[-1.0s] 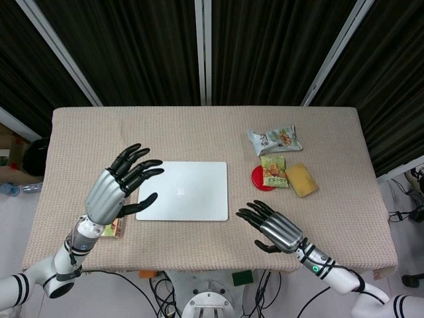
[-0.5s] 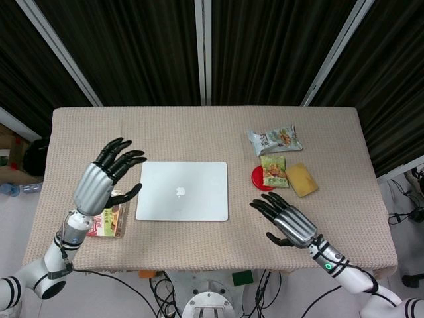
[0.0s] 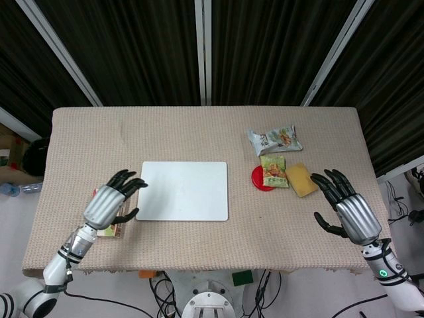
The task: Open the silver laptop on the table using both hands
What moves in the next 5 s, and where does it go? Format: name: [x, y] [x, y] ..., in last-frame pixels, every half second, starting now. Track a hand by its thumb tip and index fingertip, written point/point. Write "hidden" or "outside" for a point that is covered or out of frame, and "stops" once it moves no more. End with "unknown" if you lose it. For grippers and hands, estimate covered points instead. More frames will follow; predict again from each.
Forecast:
silver laptop: [183, 191] [183, 191] [183, 190] [184, 186] [184, 179] [186, 173] [186, 170] [186, 171] [186, 169] [186, 164] [187, 157]
left robot hand: [138, 209]/[148, 185] [174, 229]/[192, 207] [178, 222]/[194, 199] [179, 215]/[192, 194] [179, 203]/[190, 185] [181, 192]/[191, 174] [182, 186]/[190, 169] [180, 184]/[190, 166] [182, 170]/[192, 151] [184, 148]/[195, 127] [182, 129]/[191, 106]
right robot hand: [315, 213]/[311, 177] [305, 213]/[297, 178] [306, 214]/[299, 178] [304, 216]/[297, 181] [291, 221]/[281, 189] [266, 226]/[251, 200] [247, 221]/[230, 198] [231, 217]/[213, 195] [225, 218]/[206, 197] [222, 216]/[204, 196] [222, 215]/[203, 195]

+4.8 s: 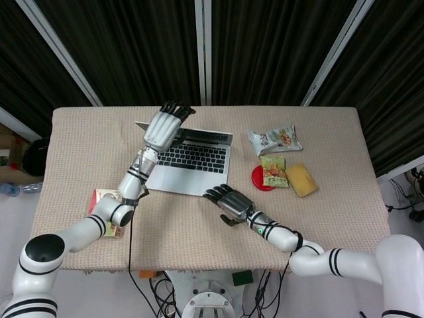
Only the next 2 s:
silver laptop: [187, 160] [187, 153] stops
left robot hand: [185, 134]/[195, 112] [177, 121]/[184, 97] [168, 113]/[172, 88] [143, 137]/[147, 110] [75, 183]/[78, 157]
right robot hand: [221, 215]/[203, 195] [223, 214]/[205, 194] [226, 214]/[208, 192] [249, 214]/[232, 185] [307, 211]/[299, 176]

